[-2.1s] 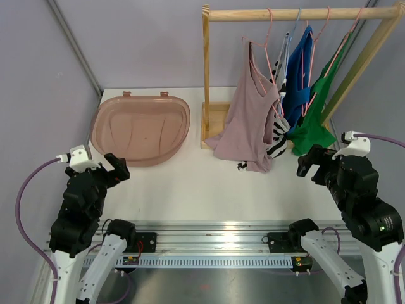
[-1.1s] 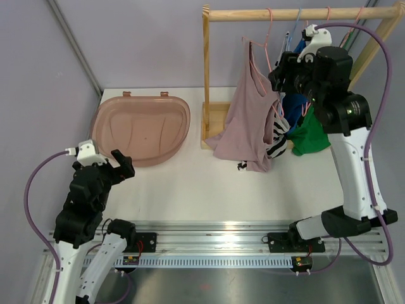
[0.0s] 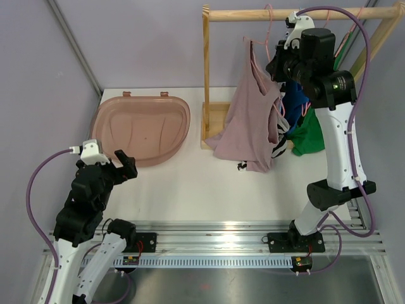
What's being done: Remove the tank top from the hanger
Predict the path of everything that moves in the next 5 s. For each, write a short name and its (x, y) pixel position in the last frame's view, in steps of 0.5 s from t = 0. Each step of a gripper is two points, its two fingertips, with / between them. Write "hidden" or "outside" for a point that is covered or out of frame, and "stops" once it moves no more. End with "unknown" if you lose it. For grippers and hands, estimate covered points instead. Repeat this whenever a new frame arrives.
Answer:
mauve tank top: (249, 123) (249, 117) (246, 149) (238, 170) (240, 172) (228, 174) (225, 181) (229, 193) (226, 197) (218, 195) (218, 195)
pink wire hanger: (265, 65) (268, 65) (254, 131) (244, 155) (246, 162) (243, 169) (235, 161) (252, 117) (270, 94) (268, 95) (262, 72)
robot's left gripper: (109, 164)/(133, 158) (110, 164)/(134, 158) (139, 144)/(160, 143) (179, 148)/(200, 156) (190, 143)/(204, 147) (178, 139)/(178, 139) (160, 140)/(160, 140) (207, 196)/(207, 196) (176, 179)/(181, 180) (149, 171)/(172, 178) (150, 173)/(174, 180)
robot's right gripper: (269, 67)/(269, 67) (274, 68)/(274, 68) (261, 139)/(261, 139) (254, 161)/(254, 161) (256, 169)/(256, 169) (258, 179)/(258, 179) (257, 185)/(257, 185) (261, 134)/(261, 134) (282, 110)/(282, 110) (271, 102)/(271, 102) (264, 65)/(264, 65)

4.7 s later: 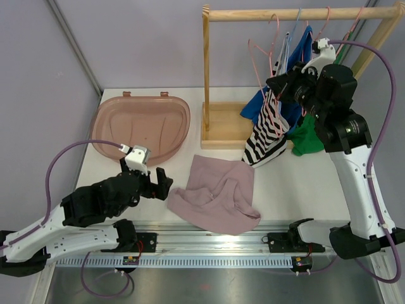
mauve tank top: (218, 195) (218, 195) (218, 195) (220, 197) (210, 187) (173, 131) (156, 130) (149, 133) stops
pink wire hanger: (266, 77) (257, 68) (257, 62) (255, 62) (256, 62) (252, 62) stops
robot's left gripper: (149, 173)/(172, 180) (159, 173)/(183, 180) (197, 178)/(219, 187) (208, 194)/(225, 202) (209, 190)/(209, 190) (164, 119)/(165, 119) (127, 96)/(137, 93) (121, 110)/(145, 103) (136, 158)/(160, 159) stops
robot's right gripper: (270, 81)/(270, 81) (257, 68)/(257, 68) (257, 74)/(281, 75) (281, 135)/(304, 130) (282, 150)/(304, 143) (282, 151)/(305, 145) (283, 141)/(307, 139) (286, 108)/(313, 112) (288, 77)/(309, 79) (282, 63)/(285, 63) (285, 58)/(285, 58)

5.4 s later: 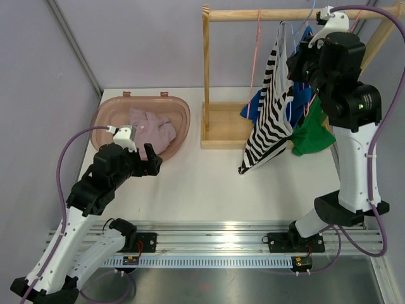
black and white striped tank top: (271, 115) (268, 147) (259, 167) (258, 171) (256, 174) (239, 189) (225, 201) (220, 204) stops
light blue wire hanger: (290, 61) (282, 134) (265, 175) (263, 177) (261, 178) (255, 155) (261, 131) (287, 109) (266, 86) (244, 63) (241, 61)
robot's left gripper: (139, 158)/(161, 159) (164, 146)/(184, 151) (208, 142)/(230, 156) (216, 142)/(229, 150) (208, 141)/(208, 141) (165, 132)/(165, 132) (201, 175)/(201, 175) (169, 172)/(190, 180) (149, 171)/(171, 179) stops
robot's right gripper: (290, 61)/(290, 61) (284, 137)/(284, 137) (266, 182)/(266, 182) (268, 185)/(268, 185) (268, 185)/(268, 185) (266, 193)/(266, 193) (261, 142)/(261, 142) (282, 130)/(282, 130) (256, 104)/(256, 104) (240, 66)/(240, 66) (235, 66)/(237, 66)

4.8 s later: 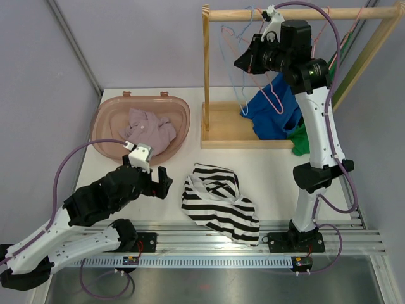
black and white striped tank top: (220, 204) (220, 204) (220, 204) (219, 201) (196, 176) (152, 124) (140, 122) (145, 136) stops
light blue wire hanger: (237, 60) (249, 62) (236, 61) (240, 60) (234, 59) (241, 61) (239, 61) (237, 61) (247, 63) (244, 62) (242, 62)
robot's left gripper: (149, 171)/(172, 180) (161, 172)/(183, 180) (201, 184)/(220, 196) (216, 202)/(216, 202) (191, 159)/(191, 159) (129, 107)/(130, 106) (120, 105)/(135, 101) (130, 120)/(156, 117) (135, 155)/(159, 157) stops
robot's right gripper: (236, 64)/(236, 64) (236, 66)/(255, 65) (266, 136)/(286, 127) (266, 168)/(282, 157) (269, 172)/(286, 160) (276, 168)/(294, 156) (283, 154)/(304, 150) (286, 117)/(312, 121) (295, 93)/(318, 97) (303, 70)/(323, 73) (304, 65)/(312, 66)

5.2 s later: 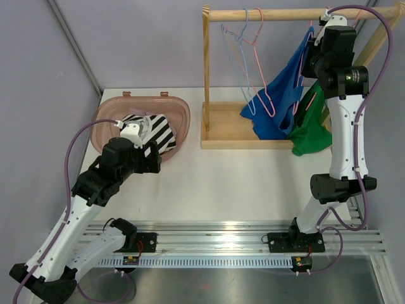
blue tank top: (280, 98) (277, 99) (278, 101) (280, 102) (278, 103) (284, 129) (293, 166) (269, 184) (265, 185) (257, 182) (242, 176)
pink wire hanger: (308, 62) (297, 62) (295, 64) (295, 64) (294, 66) (300, 105) (311, 138) (269, 155) (267, 155) (263, 156) (255, 156)
robot's left gripper: (137, 156)/(161, 158) (138, 156)/(161, 159) (138, 157)/(161, 159) (138, 157)/(161, 159) (138, 157)/(161, 159) (139, 155)/(162, 157) (169, 149)/(188, 158) (185, 133)/(203, 148) (207, 136)/(230, 150) (211, 136)/(213, 137) (181, 128)/(181, 128)
robot's right gripper: (305, 66)/(307, 66) (298, 65)/(298, 65) (298, 65)/(298, 65) (303, 59)/(303, 59) (298, 59)/(298, 59) (311, 106)/(311, 106) (323, 138)/(323, 138) (282, 150)/(282, 150) (273, 148)/(273, 148) (274, 151)/(274, 151) (268, 155)/(268, 155)

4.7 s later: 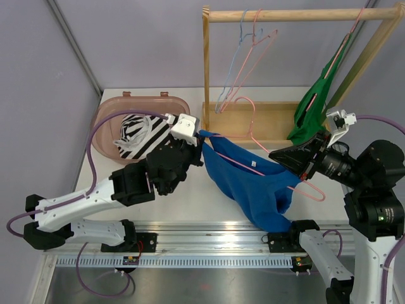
blue tank top: (252, 180) (232, 172) (236, 180) (249, 192) (252, 194) (245, 199) (239, 200) stops
pink wire hanger: (261, 156) (250, 156) (249, 154) (250, 132) (269, 105) (287, 98) (306, 116) (296, 102) (293, 73) (277, 60) (268, 58)
robot's left gripper: (202, 135)/(203, 135) (170, 125)/(170, 125) (185, 136)/(186, 136) (210, 159)/(211, 159) (219, 171)/(219, 171) (215, 177)/(216, 177) (187, 174)/(208, 181) (161, 168)/(185, 176) (161, 170)/(184, 179) stops
robot's right gripper: (271, 152)/(271, 152) (268, 158)/(268, 158) (267, 162)/(267, 162) (275, 147)/(275, 147) (289, 131)/(289, 131) (297, 121)/(297, 121) (314, 136)/(314, 136) (299, 113)/(299, 113) (298, 74)/(298, 74) (276, 55)/(276, 55) (273, 62)/(273, 62)

